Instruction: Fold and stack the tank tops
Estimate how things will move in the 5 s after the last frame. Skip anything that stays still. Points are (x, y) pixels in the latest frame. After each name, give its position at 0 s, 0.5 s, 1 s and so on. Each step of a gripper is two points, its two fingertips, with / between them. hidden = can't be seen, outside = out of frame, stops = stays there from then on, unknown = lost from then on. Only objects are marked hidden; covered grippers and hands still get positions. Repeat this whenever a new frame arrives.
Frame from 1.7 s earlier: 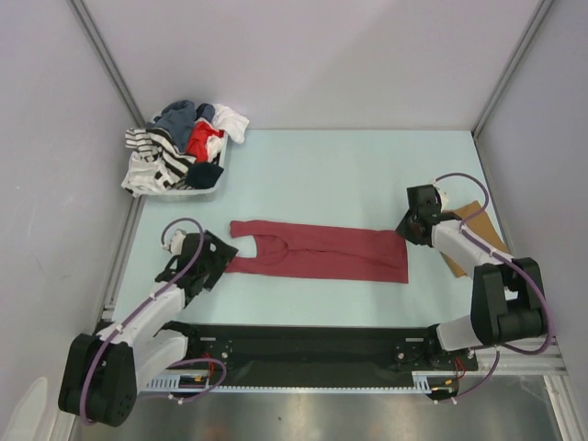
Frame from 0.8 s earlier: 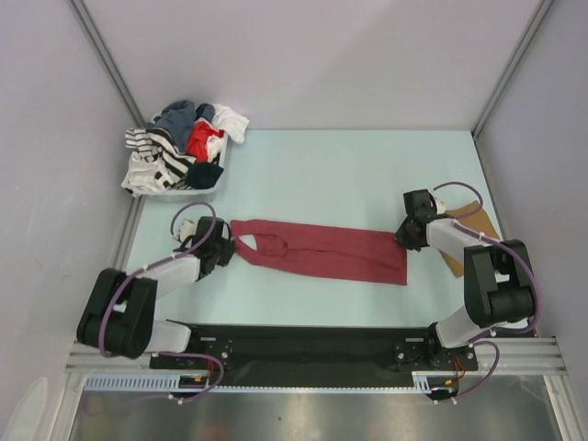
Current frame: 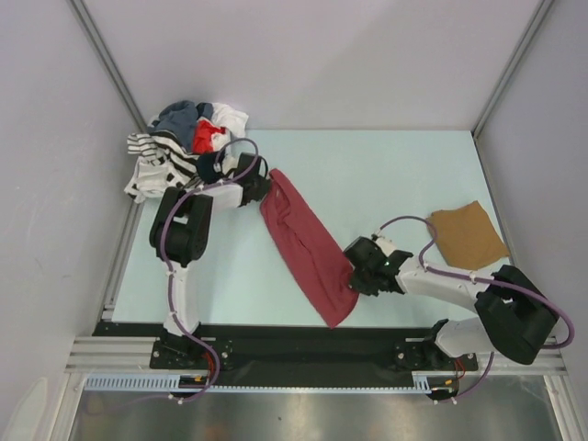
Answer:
dark red tank top: (311, 250) (315, 251) (318, 252) (318, 251) (318, 251) (318, 251) (318, 251) (320, 247) (318, 231) stops
white basket of clothes: (182, 152) (196, 154) (198, 156) (164, 155) (159, 154) stops
robot's left gripper: (269, 189)/(269, 189) (304, 172)/(304, 172) (295, 182)/(303, 175) (245, 187)/(257, 174) (241, 198)/(261, 183) (280, 191)/(301, 183) (295, 183)/(304, 180) (301, 179)/(301, 179) (299, 161)/(300, 160) (276, 165)/(294, 153) (256, 212)/(277, 203)
robot's right gripper: (353, 288)/(353, 288) (339, 318)/(346, 320) (346, 296)/(360, 300) (355, 277)/(370, 280) (346, 216)/(356, 220) (334, 193)/(344, 198) (330, 185)/(333, 187) (334, 183)/(334, 183) (341, 173)/(341, 173) (342, 169)/(349, 176) (348, 217)/(356, 220)

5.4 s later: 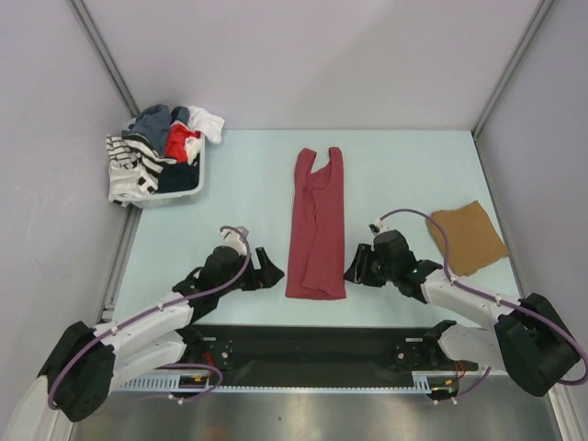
dark red tank top: (318, 230) (318, 231) (319, 232) (319, 233) (321, 235) (323, 236) (323, 238) stops
robot's left gripper: (261, 275)/(283, 273) (265, 285)/(288, 286) (278, 282)/(291, 282) (285, 283)/(295, 282) (290, 300)/(300, 301) (302, 298)/(306, 298) (295, 301)/(304, 300) (294, 303)/(306, 301) (286, 302)/(301, 298) (281, 301)/(294, 299) (294, 302)/(298, 301)
robot's right gripper: (344, 276)/(354, 278) (335, 285)/(341, 285) (346, 292)/(346, 292) (355, 297)/(355, 297) (351, 299)/(351, 299) (353, 302)/(353, 302) stops

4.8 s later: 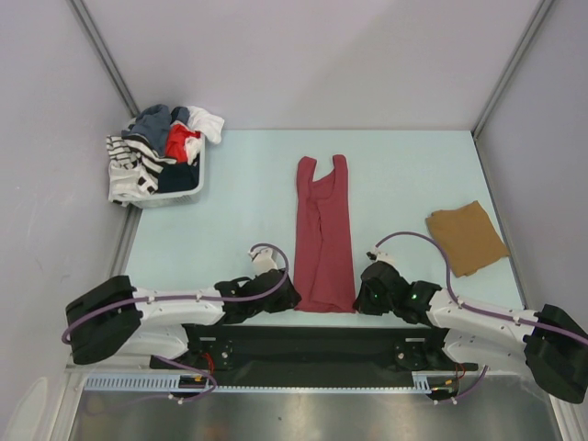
dark red tank top: (324, 241) (322, 244) (316, 245) (317, 239) (318, 234) (319, 226) (318, 219) stops
robot's left gripper: (287, 302)/(298, 300) (295, 303)/(295, 303) (277, 305)/(277, 305) (280, 292)/(280, 292) (282, 286)/(282, 286) (287, 267)/(287, 267) (289, 228)/(289, 228) (285, 207)/(304, 207) (267, 200)/(296, 199) (267, 253)/(293, 252) (277, 254)/(298, 253)
robot's right gripper: (354, 306)/(354, 306) (354, 305)/(354, 305) (348, 286)/(348, 286) (347, 284)/(347, 284) (346, 283)/(346, 283) (344, 263)/(344, 263) (343, 223)/(343, 223) (341, 205)/(348, 206) (345, 207)/(361, 211) (341, 245)/(355, 249) (336, 253)/(344, 256)

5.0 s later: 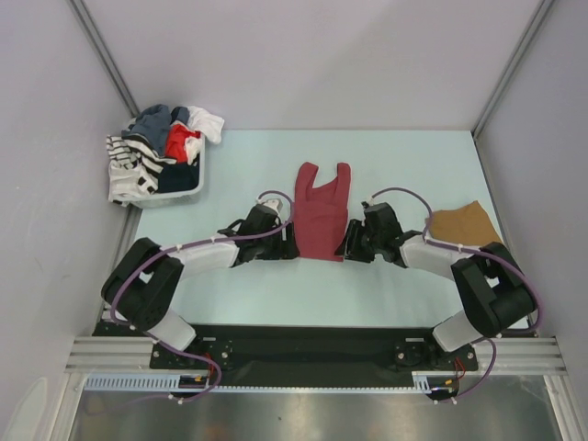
dark red tank top: (318, 218) (318, 218) (319, 221) (323, 241) (326, 248) (327, 242) (327, 237) (326, 231) (327, 226) (328, 222) (329, 219)
robot's left gripper: (277, 254)/(298, 253) (283, 254)/(295, 254) (288, 255)/(288, 255) (289, 285)/(289, 285) (291, 285)/(291, 285) (296, 253)/(296, 253) (297, 232)/(297, 232) (299, 215)/(299, 215) (301, 205)/(301, 205) (305, 200)/(305, 200) (298, 198)/(308, 197)
robot's right gripper: (336, 253)/(344, 256) (336, 258)/(340, 259) (340, 260)/(340, 260) (351, 282)/(351, 282) (357, 285)/(357, 285) (357, 252)/(357, 252) (356, 233)/(356, 233) (351, 213)/(351, 213) (351, 203)/(351, 203) (354, 200)/(354, 200) (353, 198)/(353, 198)

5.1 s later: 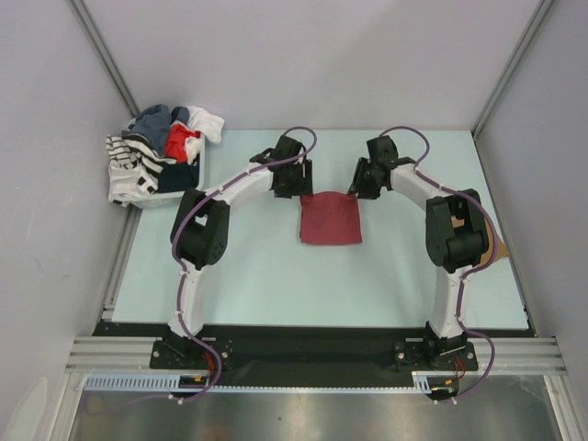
robot's left gripper: (292, 197)/(311, 195) (277, 190)/(300, 187) (277, 206)/(298, 204) (292, 214)/(312, 213) (318, 212)/(330, 213) (316, 230)/(326, 230) (318, 218)/(332, 219) (296, 210)/(312, 209) (289, 206)/(306, 205) (288, 211)/(311, 209) (279, 223)/(306, 217)
robot's right gripper: (350, 194)/(358, 196) (351, 187)/(352, 188) (316, 206)/(316, 206) (315, 203)/(315, 203) (314, 191)/(314, 191) (314, 195)/(314, 195) (317, 193)/(317, 193) (321, 204)/(321, 204) (319, 236)/(319, 236) (342, 209)/(348, 212) (374, 210)/(390, 216)

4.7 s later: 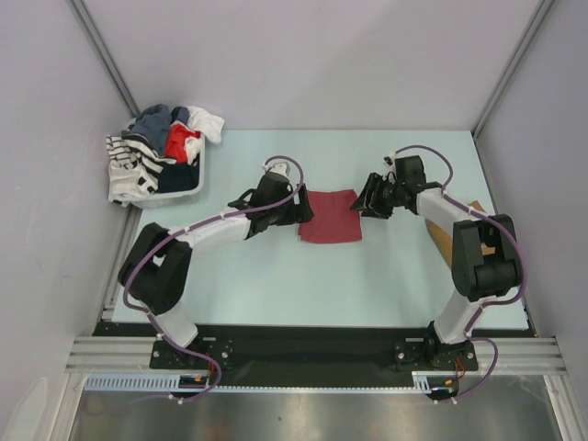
folded brown tank top: (467, 238) (467, 238) (467, 238) (467, 238) (465, 237) (450, 233) (434, 228) (427, 226) stops
robot's left gripper: (287, 217)/(312, 214) (269, 226)/(295, 218) (269, 221)/(294, 211) (269, 222)/(294, 214) (270, 222)/(295, 214) (271, 223)/(295, 216) (275, 225)/(300, 219) (279, 222)/(304, 217) (288, 227)/(309, 222) (299, 220)/(311, 217) (308, 216)/(308, 216)
robot's right gripper: (351, 209)/(361, 214) (403, 207)/(424, 218) (442, 226)/(460, 241) (439, 208)/(454, 223) (441, 212)/(448, 219) (424, 211)/(425, 212) (391, 217)/(397, 218) (381, 209)/(398, 211) (356, 208)/(373, 212) (352, 210)/(358, 211) (350, 209)/(350, 209)

